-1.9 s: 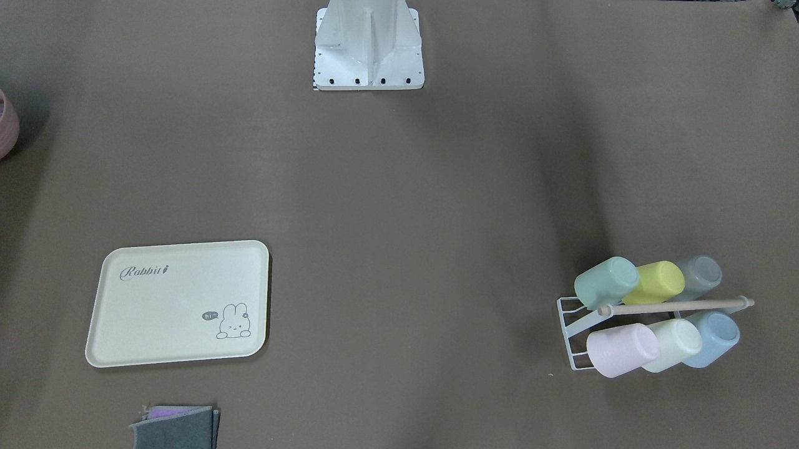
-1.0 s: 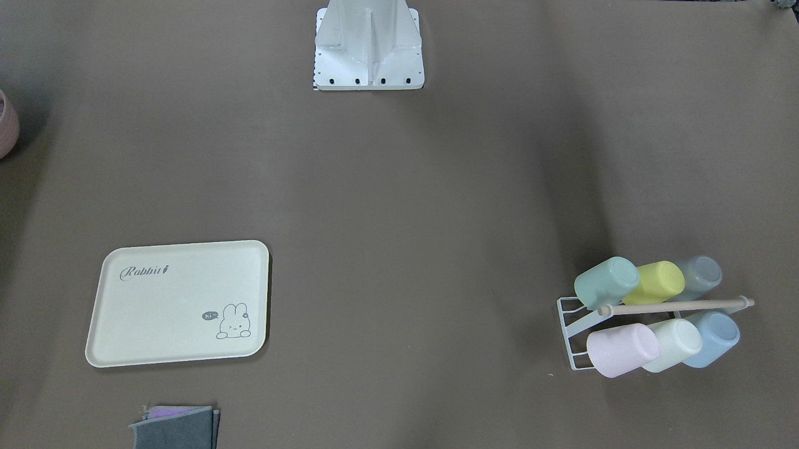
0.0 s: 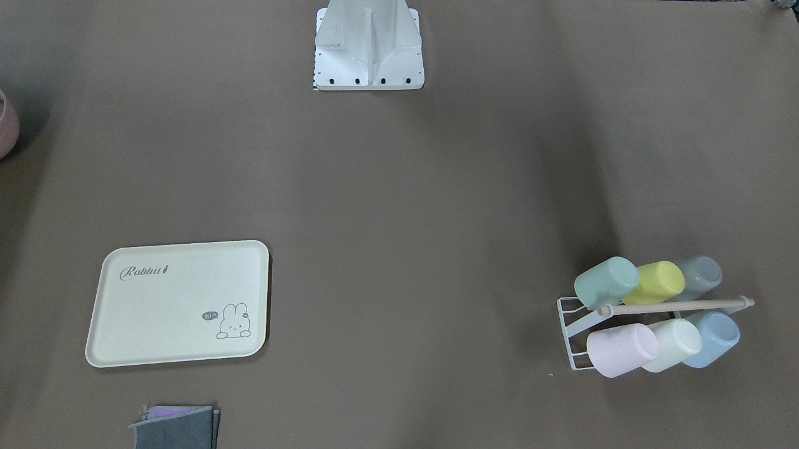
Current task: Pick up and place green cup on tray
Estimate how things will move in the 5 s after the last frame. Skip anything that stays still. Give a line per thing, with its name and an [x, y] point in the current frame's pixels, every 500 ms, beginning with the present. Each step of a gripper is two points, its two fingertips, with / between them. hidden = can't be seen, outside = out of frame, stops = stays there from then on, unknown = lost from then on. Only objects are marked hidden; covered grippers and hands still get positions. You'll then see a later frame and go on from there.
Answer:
robot's left gripper: outside outside outside outside/[769, 153] [689, 176]/[632, 175] [617, 204]/[570, 189] [595, 212]/[582, 197] [583, 227]/[601, 209] [575, 251]/[605, 232] [575, 264]/[608, 246] [579, 281]/[612, 261]
robot's right gripper: outside outside outside outside [12, 258]/outside [69, 304]/[21, 315] [81, 320]/[39, 332] [96, 316]/[56, 328] [108, 313]/[73, 324] stops

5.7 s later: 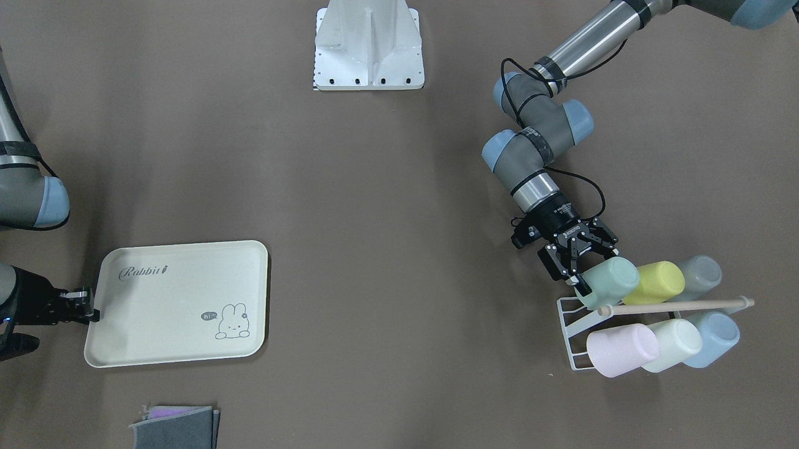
green cup: [607, 283] [608, 283] [609, 283] [612, 282] [618, 279] [621, 275] [627, 270] [629, 262] [629, 253] [556, 248] [482, 242]
white rabbit tray: [177, 303] [186, 300] [194, 297] [228, 294] [287, 292] [338, 249] [368, 220] [377, 214] [380, 216] [378, 220] [376, 223]
robot's left gripper: [590, 294]/[621, 272] [589, 297]/[621, 275] [593, 298]/[622, 278] [600, 298]/[625, 281] [607, 295]/[632, 278] [608, 292]/[634, 275] [615, 287]/[643, 270] [621, 274]/[650, 258] [615, 263]/[646, 251] [558, 257]/[582, 258] [472, 245]/[474, 245]
robot's right gripper: [94, 315]/[87, 318] [94, 317]/[92, 318] [100, 318]/[98, 318] [128, 313]/[126, 314] [195, 303]/[193, 304] [256, 257]/[254, 258] [292, 219]/[290, 219] [299, 219]/[297, 219] [301, 223]/[299, 224] [299, 228]/[295, 228] [297, 236]/[261, 240]

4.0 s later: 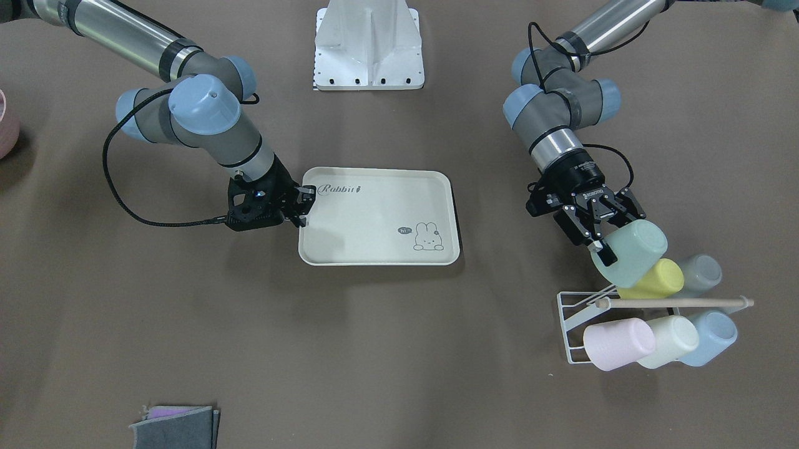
green cup: [629, 253] [556, 248] [482, 242] [411, 231] [396, 222] [382, 212] [373, 206] [378, 212] [381, 216] [378, 219] [374, 221]
robot's left gripper: [615, 263]/[646, 251] [558, 257]/[582, 258] [472, 245]/[474, 245] [414, 244]/[399, 228] [383, 235]/[365, 209] [367, 221]/[350, 192] [380, 222]/[363, 194] [384, 223]/[366, 196] [388, 234]/[368, 208] [385, 241]/[364, 216] [382, 236]/[362, 212]
robot's right gripper: [301, 223]/[299, 224] [299, 228]/[295, 228] [297, 236]/[261, 240] [215, 263]/[164, 273] [34, 264]/outside outside outside outside stops

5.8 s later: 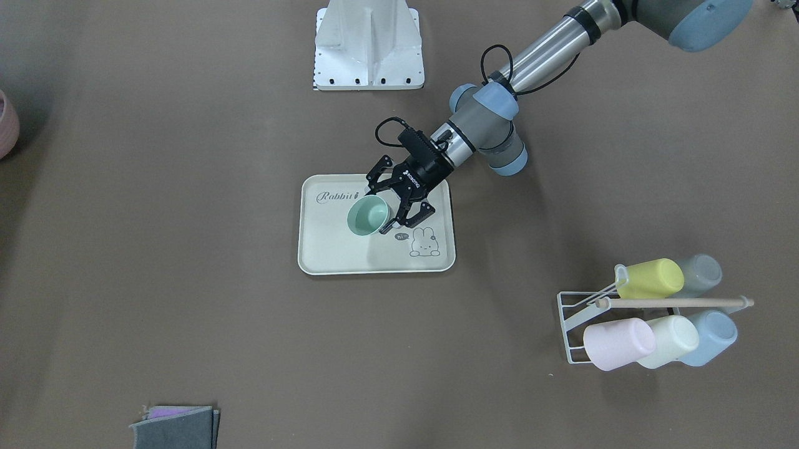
robot's left gripper: [378, 231]/[359, 207] [378, 231]/[358, 206] [384, 232]/[357, 199] [381, 229]/[355, 195] [362, 229]/[332, 194] [368, 277]/[326, 248] [499, 332]/[441, 310] [702, 343]/[631, 325] outside/[774, 293] outside outside

